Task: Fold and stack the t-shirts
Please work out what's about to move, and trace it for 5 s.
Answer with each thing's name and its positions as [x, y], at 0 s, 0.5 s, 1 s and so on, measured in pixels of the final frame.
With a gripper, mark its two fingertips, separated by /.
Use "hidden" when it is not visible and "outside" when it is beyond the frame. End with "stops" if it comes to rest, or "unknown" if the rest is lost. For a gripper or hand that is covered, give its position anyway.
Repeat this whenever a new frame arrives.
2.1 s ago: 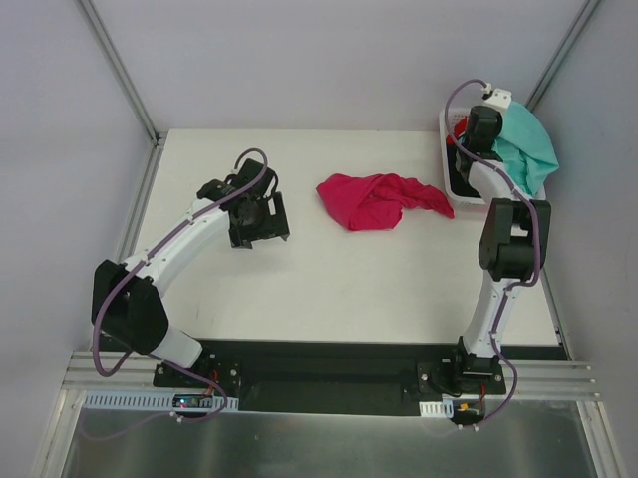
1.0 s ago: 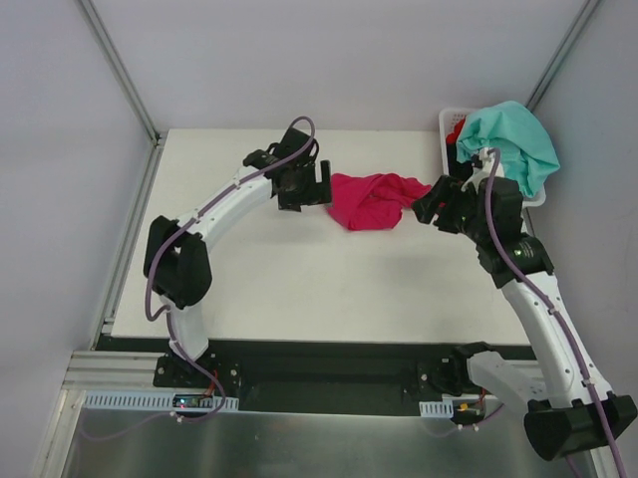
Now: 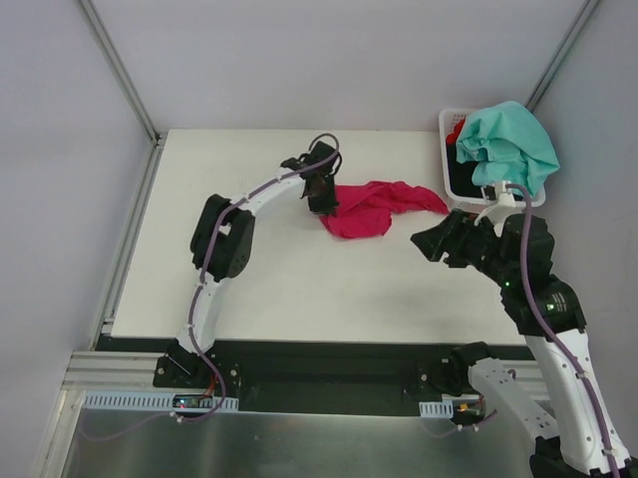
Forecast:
magenta t-shirt: [375, 207] [250, 199] [306, 224] [325, 253] [325, 254] [325, 254] [323, 254] [320, 255] [318, 241] [320, 196] [348, 201]
robot's left gripper: [334, 214]/[335, 214] [269, 174]/[271, 174] [312, 208]/[314, 208] [295, 218]/[331, 218] [257, 244]/[294, 242] [245, 242]/[280, 237] [239, 243]/[273, 236] [238, 247]/[273, 239] [237, 247]/[272, 240] [237, 254]/[271, 247] [238, 255]/[272, 247]
robot's right gripper: [413, 235]/[433, 237] [386, 256]/[404, 258] [372, 264]/[391, 263] [368, 264]/[388, 263] [358, 266]/[376, 263] [349, 261]/[365, 260] [336, 255]/[350, 255] [327, 266]/[336, 265] [328, 262]/[328, 262] [329, 138]/[329, 138] [368, 118]/[368, 118]

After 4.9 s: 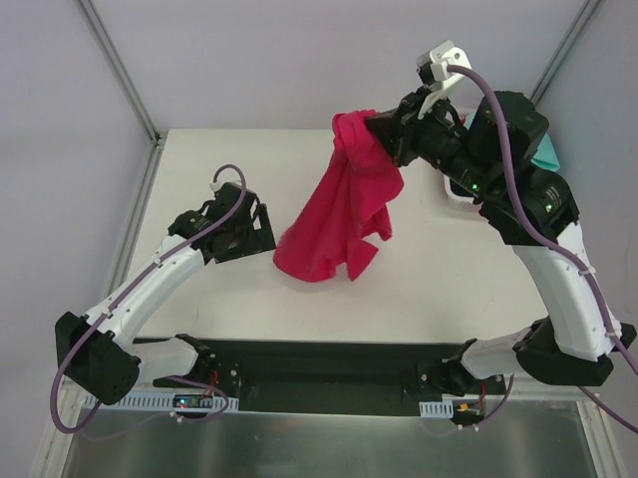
magenta t-shirt: [345, 203] [358, 196] [361, 191] [372, 194] [374, 195] [358, 228] stops
robot's left gripper: [237, 254]/[271, 246] [238, 256]/[271, 248] [237, 257]/[271, 249] [237, 257]/[271, 249] [238, 259]/[272, 251] [238, 260]/[272, 252] [242, 260]/[276, 253] [247, 264]/[281, 258] stops
robot's right gripper: [367, 119]/[367, 119] [372, 117]/[372, 117] [385, 110]/[385, 110] [384, 113]/[384, 113] [378, 118]/[378, 118] [354, 153]/[391, 138] [403, 199]/[433, 200] [397, 235]/[422, 240] [393, 246]/[414, 252] [393, 245]/[413, 252] [388, 245]/[405, 253]

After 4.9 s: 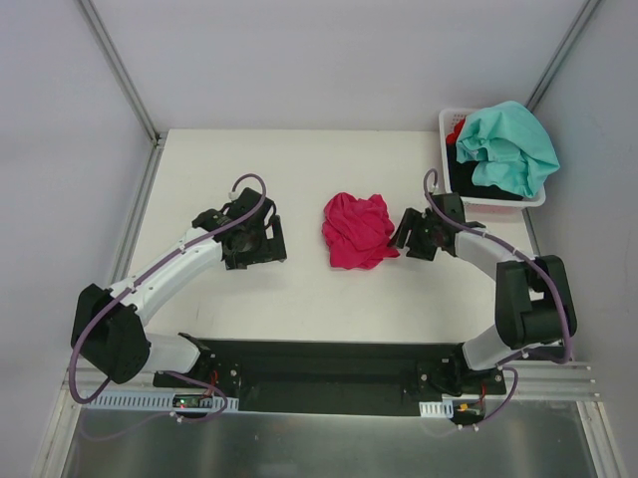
magenta t-shirt: [358, 232] [358, 232] [358, 232] [358, 232] [358, 232] [358, 229] [362, 210] [375, 176] [370, 206] [378, 191] [394, 151]
robot's left gripper: [247, 265]/[281, 258] [247, 264]/[282, 258] [248, 264]/[282, 258] [250, 266]/[285, 261] [251, 265]/[286, 260] [255, 265]/[290, 261] stops
robot's right gripper: [388, 245]/[406, 253] [388, 253]/[403, 260] [391, 253]/[402, 258] [392, 251]/[402, 255] [390, 247]/[394, 250] [394, 244]/[394, 244] [386, 160]/[386, 160] [393, 71]/[393, 71] [399, 63]/[399, 63] [411, 43]/[411, 43] [433, 2]/[433, 2]

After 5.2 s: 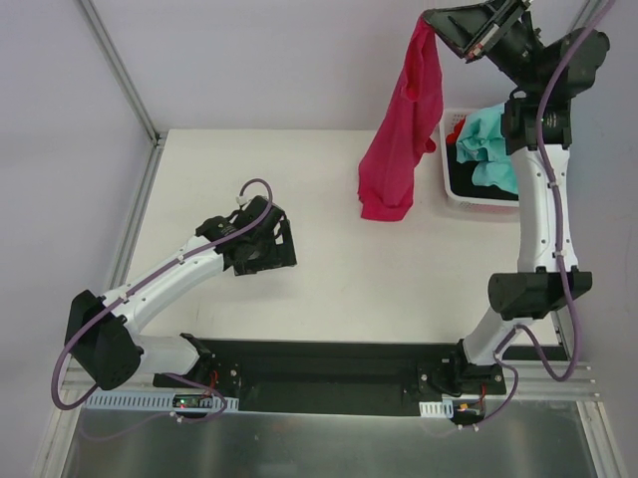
magenta t-shirt: [404, 127] [403, 244] [404, 323] [385, 241] [376, 218] [387, 253] [383, 239] [387, 216] [383, 225] stops
robot's left gripper: [256, 269]/[292, 263] [262, 272]/[297, 267] [264, 275]/[300, 270] [263, 274]/[299, 270] [263, 274]/[299, 270] [263, 274]/[299, 270] [264, 276]/[300, 272] [275, 285]/[311, 283] [322, 266]/[356, 268] [344, 277]/[373, 279] [354, 281]/[372, 282]
robot's right gripper: [424, 13]/[424, 13] [460, 161]/[460, 161] [419, 128]/[419, 128] [417, 123]/[417, 123] [415, 121]/[415, 121] [414, 117]/[414, 117] [417, 86]/[417, 86] [431, 80]/[431, 80] [419, 116]/[419, 116] [422, 125]/[422, 125] [427, 125]/[427, 125]

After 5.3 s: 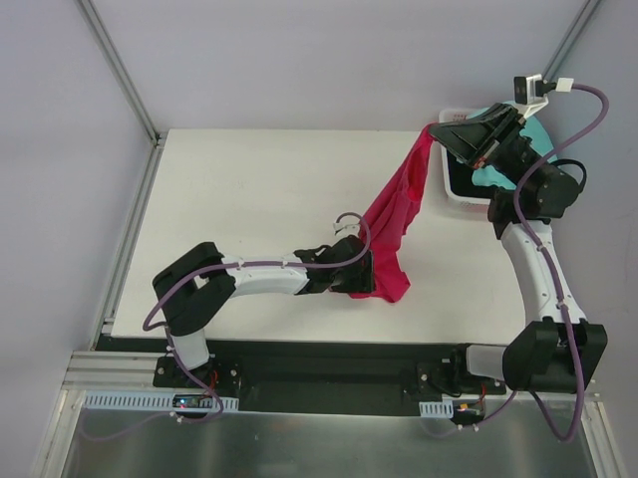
magenta t-shirt: [388, 229] [389, 230] [381, 234] [359, 228] [354, 208] [373, 192] [378, 196] [379, 190] [369, 184] [368, 212] [367, 220]
robot's left gripper: [354, 286]/[374, 287] [362, 289]/[362, 289] [353, 233]/[354, 234] [265, 198]/[266, 198] [228, 195]/[229, 195] [210, 194]/[211, 194] [235, 186]/[236, 186] [285, 151]/[286, 151] [271, 173]/[272, 173] [267, 276]/[268, 276] [273, 265]/[276, 264]
robot's right gripper: [429, 125]/[429, 125] [431, 127]/[431, 127] [427, 138]/[427, 138] [446, 141]/[446, 141] [485, 95]/[485, 95] [507, 78]/[507, 78] [496, 80]/[496, 80] [477, 90]/[477, 90] [462, 94]/[462, 94] [455, 111]/[455, 111] [446, 115]/[446, 115]

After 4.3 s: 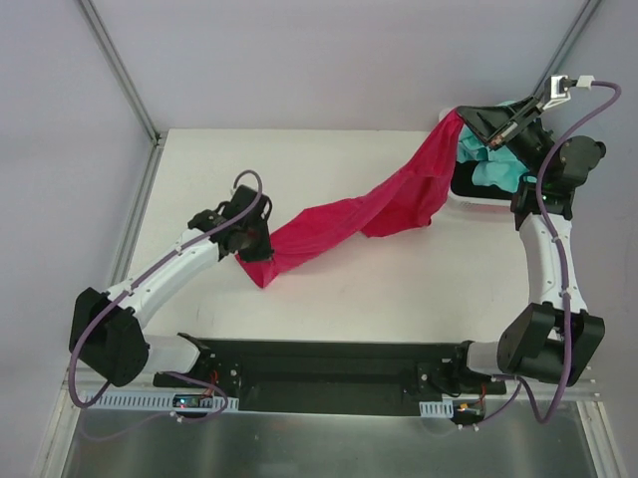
magenta t-shirt: [369, 208] [367, 219] [366, 223] [366, 225] [378, 226] [380, 227] [378, 225] [374, 217] [367, 200] [361, 205] [361, 239]
robot's left gripper: [269, 257]/[270, 257] [271, 265]/[272, 264] [267, 260]/[287, 256] [281, 259]/[295, 256] [301, 252]/[310, 250] [307, 262]/[316, 261] [310, 264]/[311, 264] [281, 226]/[282, 226] [258, 152]/[259, 152] [255, 193]/[256, 193] [261, 257]/[292, 251]
robot's right gripper: [458, 107]/[458, 107] [446, 114]/[446, 114] [444, 112]/[444, 112] [444, 118]/[444, 118] [449, 125]/[449, 125] [442, 126]/[442, 126] [441, 127]/[441, 127] [441, 123]/[441, 123] [443, 111]/[443, 111] [439, 114]/[439, 114] [425, 122]/[425, 122]

